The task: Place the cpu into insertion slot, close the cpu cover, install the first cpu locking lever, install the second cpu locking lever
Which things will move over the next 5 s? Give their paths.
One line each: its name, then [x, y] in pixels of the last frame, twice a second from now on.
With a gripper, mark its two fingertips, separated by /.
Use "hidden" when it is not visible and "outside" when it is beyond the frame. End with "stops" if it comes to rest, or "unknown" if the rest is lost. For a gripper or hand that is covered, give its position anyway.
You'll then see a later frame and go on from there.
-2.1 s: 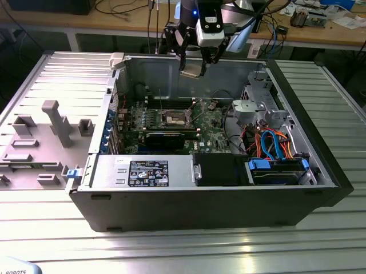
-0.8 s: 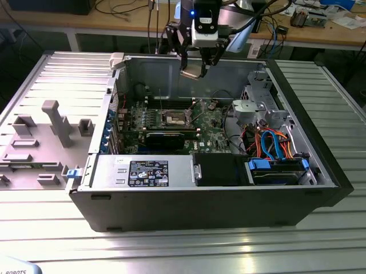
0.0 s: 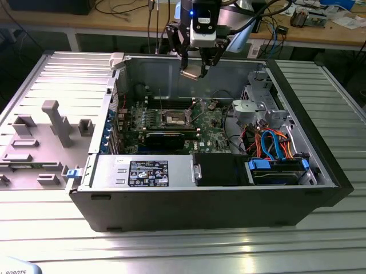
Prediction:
gripper: [202, 76]/[185, 70] [202, 76]/[185, 70] [202, 76]/[186, 70] [202, 78]/[187, 70] [201, 78]/[187, 70] [201, 78]/[188, 70] [201, 80]/[188, 71] [200, 81]/[188, 72] stops

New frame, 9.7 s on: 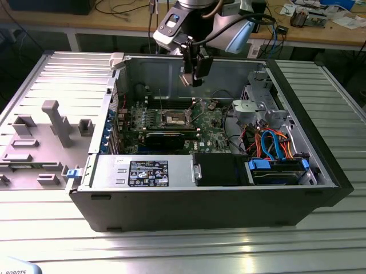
silver square CPU: [192, 79] [191, 80] [191, 81] [191, 82] [191, 83] [191, 84] [191, 85] [191, 86] [191, 87] [190, 89] [190, 91]
gripper: [195, 86]/[189, 75] [194, 88]/[189, 77] [194, 89]/[189, 78] [194, 89]/[189, 78] [194, 89]/[189, 78] [193, 90]/[189, 79] [192, 91]/[190, 80] [192, 93]/[190, 82] [191, 95]/[190, 84] stops

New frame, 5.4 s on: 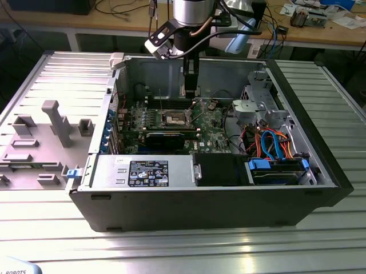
silver square CPU: [190, 91] [189, 91] [188, 91] [187, 93] [186, 95] [186, 97] [185, 98] [184, 99] stops
gripper: [190, 98]/[190, 86] [188, 98]/[187, 86] [188, 98]/[187, 86] [188, 98]/[187, 86] [187, 101]/[187, 89] [186, 103]/[186, 92] [185, 106]/[185, 94] [184, 106]/[184, 95] [184, 106]/[184, 95] [184, 106]/[184, 95] [182, 108]/[181, 97]

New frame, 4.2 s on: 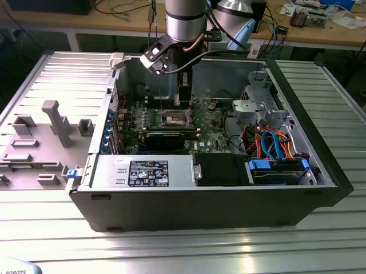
silver square CPU: [184, 99] [183, 101] [182, 102] [181, 103] [181, 104] [181, 104] [181, 104] [180, 106] stops
gripper: [184, 106]/[184, 95] [184, 107]/[184, 95] [181, 110]/[180, 99] [181, 111]/[180, 99] [181, 111]/[180, 99] [181, 111]/[180, 99] [181, 111]/[180, 100] [181, 114]/[179, 103] stops

